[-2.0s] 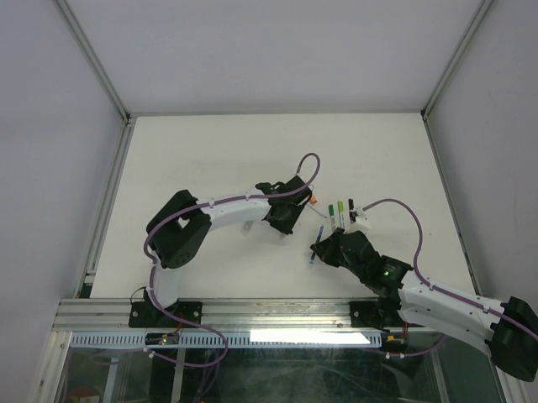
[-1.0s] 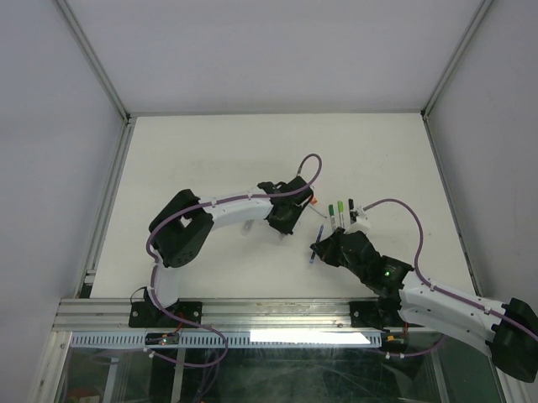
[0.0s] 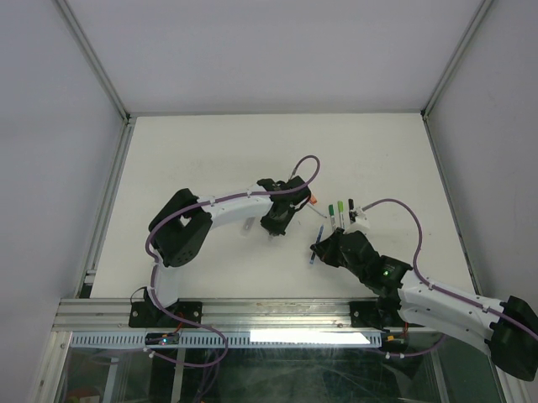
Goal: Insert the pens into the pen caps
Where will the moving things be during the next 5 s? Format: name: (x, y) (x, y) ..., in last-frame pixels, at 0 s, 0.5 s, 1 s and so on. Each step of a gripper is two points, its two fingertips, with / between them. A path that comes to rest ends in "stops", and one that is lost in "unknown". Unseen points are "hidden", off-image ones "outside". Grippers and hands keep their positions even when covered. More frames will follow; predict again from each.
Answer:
blue pen: (317, 243) (317, 243) (317, 243) (316, 244) (315, 246) (308, 246) (299, 246) (282, 244) stops
robot's right gripper: (314, 247)/(314, 247) (314, 247)/(314, 247) (313, 247)/(313, 247) (313, 247)/(313, 247) (313, 248)/(313, 248) (310, 249)/(312, 249) (312, 252)/(318, 253) (312, 244)/(320, 245) (310, 239)/(318, 240) (302, 238)/(315, 237) (292, 243)/(304, 231)

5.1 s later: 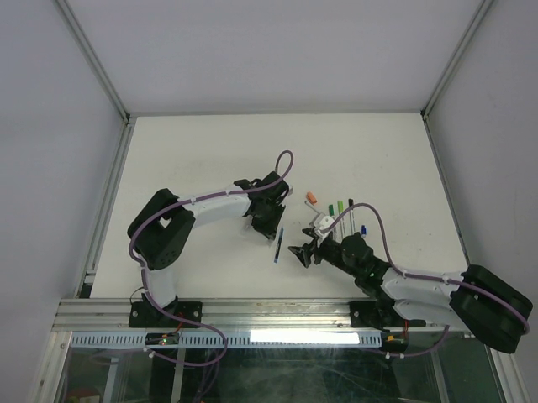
blue pen: (278, 243) (278, 243) (278, 243) (278, 243) (278, 243) (281, 241) (291, 237) (301, 232) (311, 235) (320, 238) (321, 239)
robot's left gripper: (272, 237)/(274, 238) (267, 236)/(276, 239) (273, 228)/(284, 231) (276, 232)/(285, 235) (280, 233)/(282, 234) (288, 230)/(290, 231) (304, 220)/(306, 220) (307, 220)/(309, 220) (274, 216)/(290, 221) (263, 234)/(275, 239) (259, 239)/(273, 245)
robot's right gripper: (289, 246)/(301, 231) (290, 234)/(305, 224) (309, 232)/(323, 233) (315, 235)/(328, 237) (316, 236)/(329, 238) (310, 238)/(322, 242) (297, 232)/(307, 238) (293, 236)/(294, 236) (304, 238)/(304, 238) (312, 242)/(313, 242) (313, 243)/(313, 244)

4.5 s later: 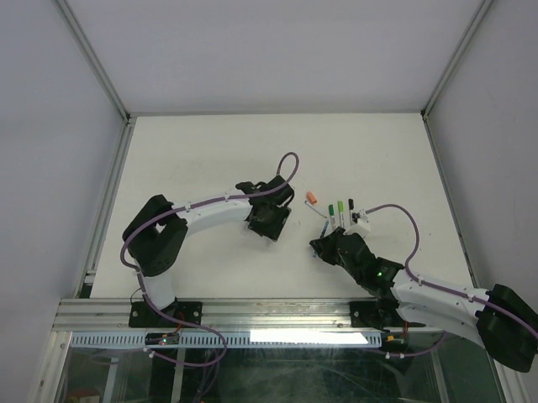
blue pen: (321, 238) (321, 239) (321, 239) (317, 242) (312, 245) (306, 249) (300, 256) (302, 254) (306, 255) (302, 256) (289, 256)
clear pen cap: (271, 239) hidden hidden hidden (279, 240) (281, 240) (283, 239) (284, 239) (285, 239) (289, 235) (290, 230)
robot's left gripper: (263, 234)/(275, 240) (259, 239)/(273, 245) (264, 238)/(274, 241) (272, 239)/(275, 241) (280, 237)/(284, 238) (283, 234)/(287, 235) (284, 232)/(291, 233) (280, 235)/(291, 238) (284, 239)/(288, 240) (288, 230)/(291, 231) (289, 226)/(293, 227)
robot's right gripper: (312, 242)/(313, 243) (313, 243)/(313, 244) (312, 244)/(313, 245) (313, 245)/(313, 246) (306, 249)/(306, 249) (292, 254)/(292, 254) (289, 264)/(289, 264) (293, 261)/(293, 261) (299, 262)/(299, 263) (298, 264)/(298, 264) (281, 264)/(282, 264)

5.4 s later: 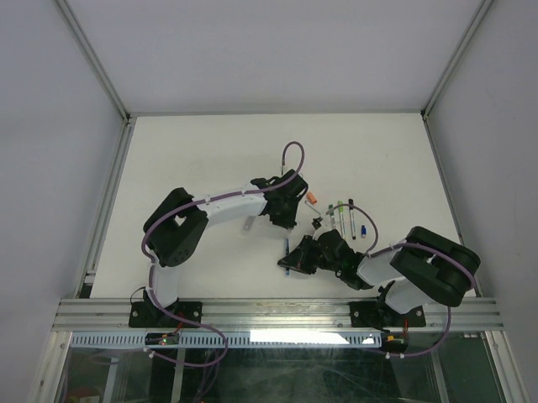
blue pen: (288, 255) (287, 253) (298, 248) (316, 244) (329, 248) (328, 248) (322, 248) (305, 249) (289, 249) stops
robot's left gripper: (288, 227)/(292, 227) (288, 227)/(293, 227) (287, 226)/(294, 227) (289, 218)/(299, 220) (286, 226)/(297, 230) (287, 226)/(296, 229) (289, 227)/(292, 229) (286, 215)/(291, 216) stops
robot's right gripper: (279, 262)/(279, 263) (279, 259)/(279, 260) (281, 260)/(282, 260) (308, 249)/(308, 249) (320, 254)/(321, 254) (320, 254)/(320, 254) (317, 255)/(317, 255) (297, 257)/(297, 257) (280, 256)/(281, 256) stops

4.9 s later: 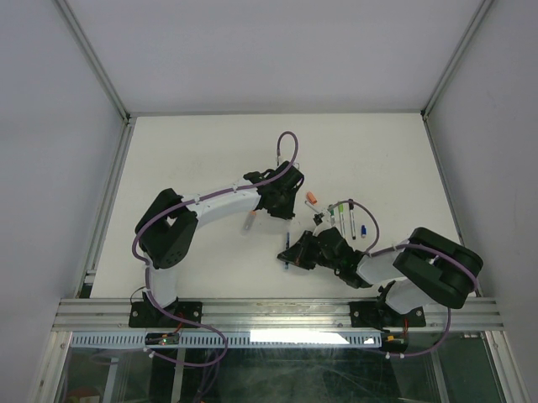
blue pen: (287, 249) (286, 248) (287, 247) (286, 245) (286, 243) (286, 241) (287, 237) (291, 230) (297, 223) (299, 213) (301, 204)
clear pen cap: (288, 222) (288, 222) (288, 222) (288, 222) (288, 222) (288, 221) (289, 220) (294, 212) (300, 201) (301, 190) (301, 178)
robot's left gripper: (287, 217)/(291, 218) (287, 217)/(291, 218) (287, 217)/(291, 218) (288, 218)/(292, 219) (288, 218)/(292, 219) (288, 218)/(292, 218) (288, 218)/(292, 218) (286, 215)/(292, 216) (277, 203)/(289, 204) (273, 154)/(295, 159) (291, 157)/(309, 168)
robot's right gripper: (279, 256)/(279, 256) (278, 255)/(279, 255) (279, 254)/(279, 254) (277, 251)/(278, 251) (278, 250)/(279, 250) (278, 247)/(278, 247) (280, 243)/(280, 243) (281, 241)/(282, 242) (288, 230)/(288, 230) (301, 211)/(301, 211) (294, 203)/(295, 203)

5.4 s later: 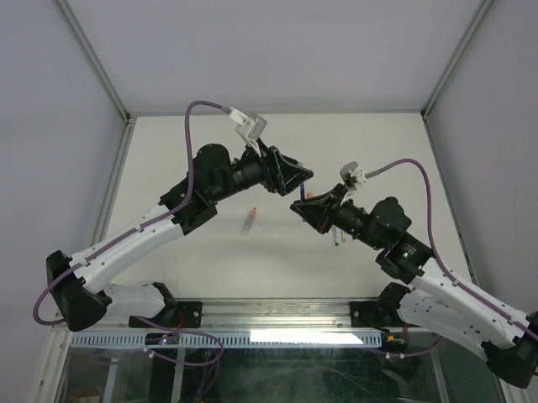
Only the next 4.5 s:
blue pen: (303, 196) (303, 195) (303, 193) (302, 173) (303, 142) (307, 133) (312, 147) (317, 184) (319, 206) (326, 210)
clear pen cap: (301, 170) (301, 169) (302, 167) hidden hidden hidden hidden hidden (325, 184) (331, 184)
robot's left gripper: (298, 161)/(312, 171) (301, 162)/(313, 170) (308, 164)/(310, 166) (308, 149)/(310, 150) (310, 107)/(313, 109) (314, 102)/(317, 104) (316, 115)/(319, 117) (324, 161)/(327, 163) (323, 188)/(330, 192) (312, 179)/(323, 185)
robot's right gripper: (292, 204)/(293, 203) (292, 205)/(293, 205) (293, 204)/(293, 204) (292, 185)/(293, 184) (294, 144)/(295, 143) (299, 134)/(300, 133) (304, 143)/(305, 143) (311, 193)/(312, 192) (309, 219)/(309, 219) (315, 214)/(316, 214)

